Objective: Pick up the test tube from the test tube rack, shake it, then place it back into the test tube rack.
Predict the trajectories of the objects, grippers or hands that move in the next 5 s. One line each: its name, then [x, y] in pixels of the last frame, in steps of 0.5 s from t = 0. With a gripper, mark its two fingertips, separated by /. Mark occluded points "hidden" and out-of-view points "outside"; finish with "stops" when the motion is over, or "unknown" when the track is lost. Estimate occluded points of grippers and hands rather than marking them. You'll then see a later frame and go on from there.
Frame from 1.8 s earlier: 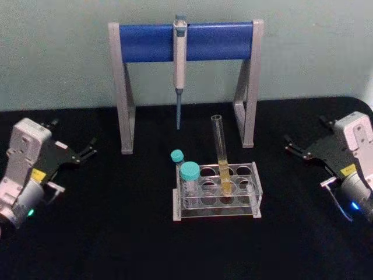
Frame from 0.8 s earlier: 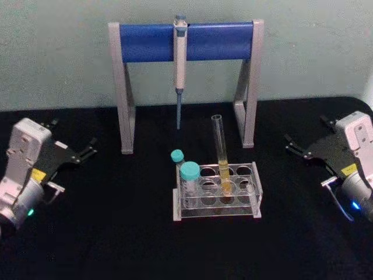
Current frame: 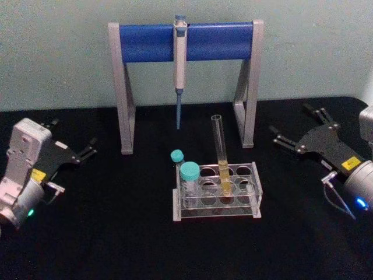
glass test tube with yellow liquid: [222, 157] [222, 157] [222, 157] [222, 157] [222, 157] [222, 157] [222, 157] [223, 154] [225, 151] [230, 139] [241, 116]
robot's right gripper: [274, 134]/[306, 113] [243, 151]/[270, 125] [224, 157]/[249, 132] [210, 154]/[235, 131] [210, 152]/[235, 130] [210, 152]/[235, 130] [213, 148]/[230, 134] [219, 144]/[226, 138] [219, 144]/[226, 138] [226, 128]/[233, 123] [248, 81]/[255, 77]

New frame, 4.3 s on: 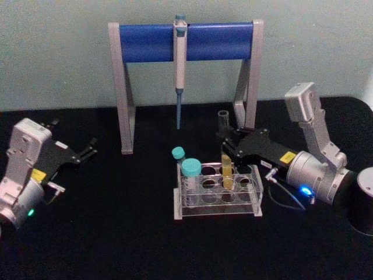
glass test tube with yellow liquid: [226, 150] [236, 127] [246, 104] [251, 90] [251, 91] [260, 95] [268, 99] [262, 89] [246, 109] [266, 113] [256, 89]
robot's right gripper: [222, 140]/[228, 134] [236, 104]/[243, 99] [251, 78]/[258, 73] [251, 78]/[259, 73] [244, 79]/[251, 74] [238, 100]/[243, 94] [262, 100]/[268, 93] [256, 76]/[264, 70] [239, 94]/[245, 89] [262, 103]/[269, 97] [252, 80]/[260, 74]

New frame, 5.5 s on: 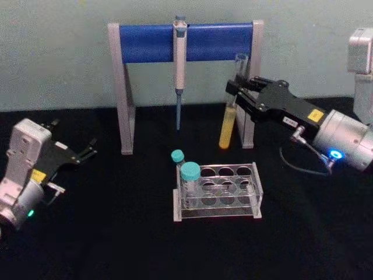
glass test tube with yellow liquid: [233, 101] [258, 108] [262, 98] [249, 94] [243, 104] [239, 115] [234, 127] [229, 136] [226, 143] [224, 151] [223, 156]
robot's right gripper: [232, 89]/[238, 84] [256, 108]/[261, 101] [261, 79]/[269, 73] [246, 81]/[253, 76] [244, 86]/[251, 80] [239, 95]/[245, 89] [232, 117]/[238, 111] [226, 126]/[231, 120] [222, 136]/[227, 130] [220, 142]/[225, 136] [219, 147]/[224, 141]

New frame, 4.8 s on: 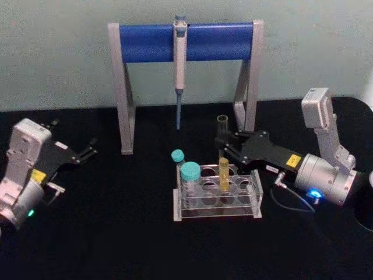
glass test tube with yellow liquid: [223, 153] [223, 160] [223, 162] [223, 162] [221, 159] stops
robot's right gripper: [219, 145]/[224, 139] [218, 149]/[223, 143] [218, 151]/[223, 145] [218, 151]/[223, 145] [215, 153]/[224, 143] [211, 159]/[228, 137] [210, 161]/[230, 136] [223, 130]/[246, 106] [265, 107]/[300, 92] [271, 146]/[305, 133] [270, 149]/[303, 137]

